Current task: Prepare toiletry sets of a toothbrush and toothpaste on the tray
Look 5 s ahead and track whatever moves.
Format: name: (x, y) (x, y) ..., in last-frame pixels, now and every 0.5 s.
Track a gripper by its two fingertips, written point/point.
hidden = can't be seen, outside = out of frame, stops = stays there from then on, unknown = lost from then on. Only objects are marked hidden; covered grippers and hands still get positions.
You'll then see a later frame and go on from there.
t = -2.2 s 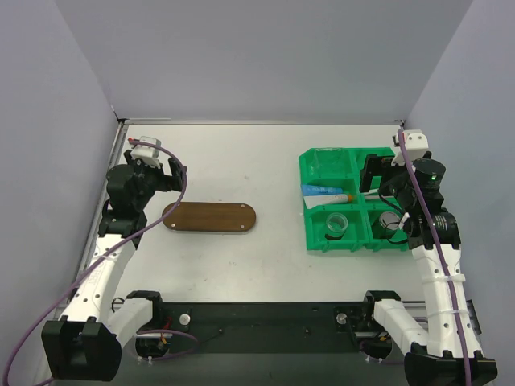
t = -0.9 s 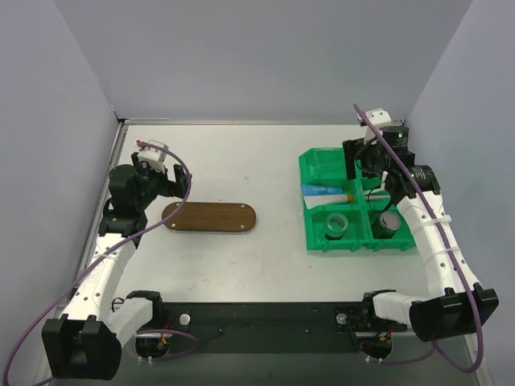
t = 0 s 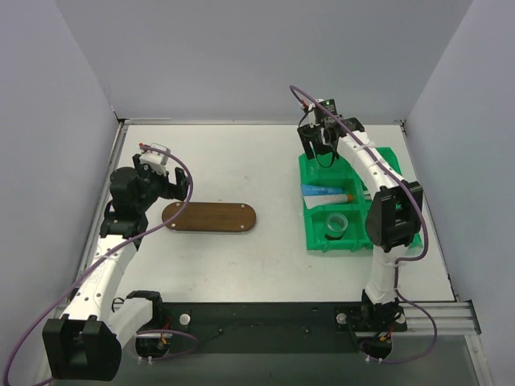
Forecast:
clear textured toothbrush holder: (328, 162) (328, 162) (328, 162) (330, 160) (330, 147) (312, 145) (282, 181) (276, 199) (274, 206) stops
robot's left gripper: (165, 168)/(190, 176) (165, 169)/(190, 178) (165, 169)/(190, 178) (164, 168)/(190, 177) (164, 168)/(190, 178) (175, 156)/(198, 171) (198, 159)/(211, 185) (233, 186)/(233, 218) (240, 187)/(240, 220) (250, 195)/(250, 218) (257, 199)/(257, 218)
robot's right gripper: (312, 155)/(331, 147) (311, 165)/(324, 159) (314, 165)/(319, 163) (318, 164)/(320, 163) (323, 138)/(326, 137) (307, 146)/(310, 145) (285, 195)/(286, 192) (286, 218)/(286, 215) (284, 228)/(283, 225) stops

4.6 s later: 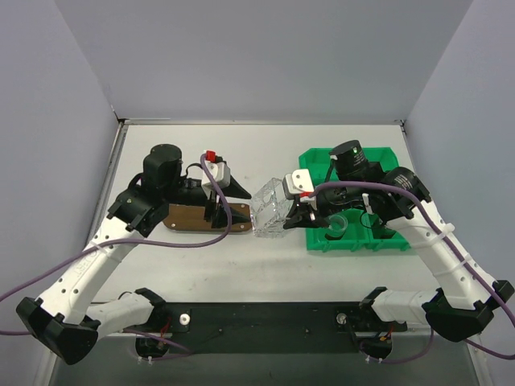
clear textured toothbrush holder: (270, 209) (272, 207) (270, 206) (265, 204) (237, 202) (210, 209) (204, 212) stops
robot's left gripper: (251, 196)/(251, 218) (258, 199)/(258, 218) (264, 206)/(264, 214) (261, 209)/(261, 211) (228, 201)/(228, 204) (199, 204)/(199, 206) (197, 206)/(197, 208) (201, 202)/(201, 204) (201, 203)/(201, 205) (200, 206)/(200, 207) (201, 204)/(200, 210)
robot's right gripper: (283, 227)/(282, 223) (282, 224)/(281, 221) (281, 223)/(280, 220) (281, 225)/(280, 218) (288, 232)/(286, 212) (296, 227)/(295, 209) (301, 230)/(301, 213) (301, 232)/(301, 216) stops

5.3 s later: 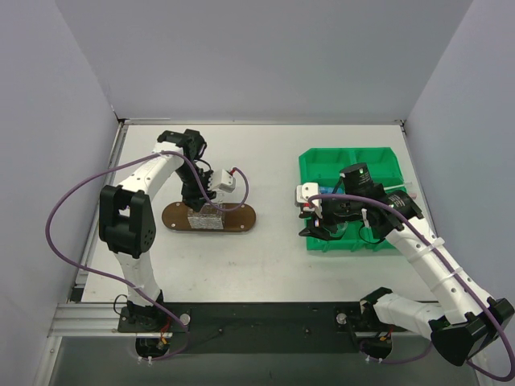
clear cup with brown band: (336, 226) (336, 226) (336, 226) (336, 226) (336, 226) (336, 226) (336, 226) (335, 225) (333, 217) (322, 193) (305, 175)
robot's left gripper: (200, 202)/(199, 212) (203, 184)/(201, 196) (189, 172)/(194, 193) (189, 167)/(201, 190) (192, 177)/(204, 200) (191, 179)/(203, 202) (192, 179)/(204, 202) (192, 179)/(204, 201) (198, 175)/(211, 196) (237, 172)/(246, 188) (270, 168)/(273, 181)
robot's right gripper: (299, 233)/(299, 217) (301, 230)/(301, 214) (319, 213)/(326, 199) (328, 218)/(345, 200) (329, 232)/(348, 214) (327, 234)/(346, 219) (327, 234)/(342, 222) (328, 233)/(342, 222) (332, 217)/(348, 205) (323, 191)/(340, 180) (310, 177)/(325, 166)

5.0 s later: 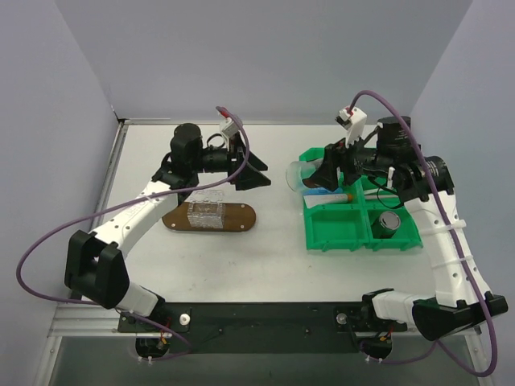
clear cup with brown band: (305, 175) (299, 173) (294, 171) (293, 171) (286, 174) (245, 176) (195, 177) (169, 194) (168, 201) (169, 204) (171, 206)
robot's left gripper: (268, 168)/(272, 181) (286, 172)/(285, 181) (289, 181)/(288, 185) (290, 184)/(289, 185) (282, 184)/(281, 186) (241, 171)/(241, 172) (198, 176)/(199, 178) (169, 197)/(170, 199) (172, 205)/(173, 207) (176, 201)/(177, 203) (177, 205)/(178, 207)
robot's right gripper: (311, 177)/(326, 167) (304, 175)/(317, 165) (302, 177)/(315, 166) (301, 179)/(313, 168) (298, 184)/(309, 173) (299, 184)/(314, 169) (300, 187)/(315, 171) (300, 192)/(315, 176) (300, 196)/(315, 180) (301, 199)/(315, 182) (301, 201)/(315, 184)

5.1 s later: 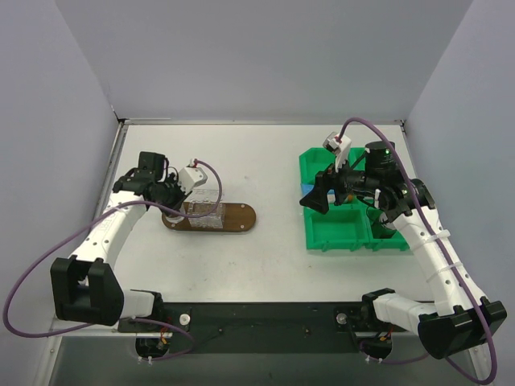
smoky gray cup with brown band: (386, 224) (386, 224) (386, 224) (386, 224) (386, 224) (386, 224) (386, 224) (386, 224) (386, 224) (386, 221) (379, 199)
robot's left gripper: (178, 205)/(179, 207) (179, 207)/(180, 209) (179, 207)/(180, 208) (178, 206)/(180, 208) (173, 198)/(182, 211) (163, 172)/(178, 192) (166, 174)/(182, 194) (168, 177)/(183, 198) (168, 178)/(184, 199) (169, 179)/(184, 199) (186, 169)/(202, 187)
robot's right gripper: (301, 201)/(315, 185) (301, 202)/(315, 185) (301, 202)/(315, 185) (301, 202)/(315, 185) (302, 202)/(317, 186) (329, 209)/(350, 194) (375, 219)/(403, 209) (379, 229)/(405, 223) (379, 229)/(397, 225) (380, 228)/(398, 224) (384, 199)/(404, 194)

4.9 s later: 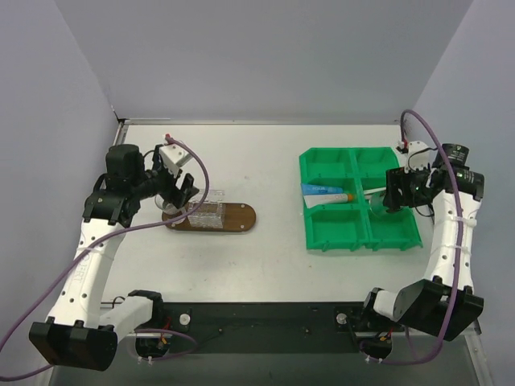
smoky gray cup with brown band: (385, 203) (340, 177) (302, 167) (289, 167) (284, 167) (282, 169) (272, 173) (251, 177) (239, 197) (240, 207) (241, 209)
robot's left gripper: (182, 171)/(198, 189) (225, 162)/(236, 178) (264, 164)/(268, 178) (273, 163)/(275, 175) (277, 172)/(277, 177) (275, 178)/(275, 179) (260, 181)/(260, 181) (240, 181)/(240, 182) (234, 198)/(234, 199) (239, 207)/(239, 208) (237, 214)/(237, 216)
robot's right gripper: (385, 203)/(405, 198) (346, 177)/(362, 169) (309, 173)/(319, 161) (298, 174)/(307, 162) (292, 176)/(301, 164) (291, 183)/(299, 170) (294, 187)/(308, 166) (306, 190)/(324, 167) (315, 195)/(335, 175) (324, 200)/(346, 181) (324, 201)/(346, 182)

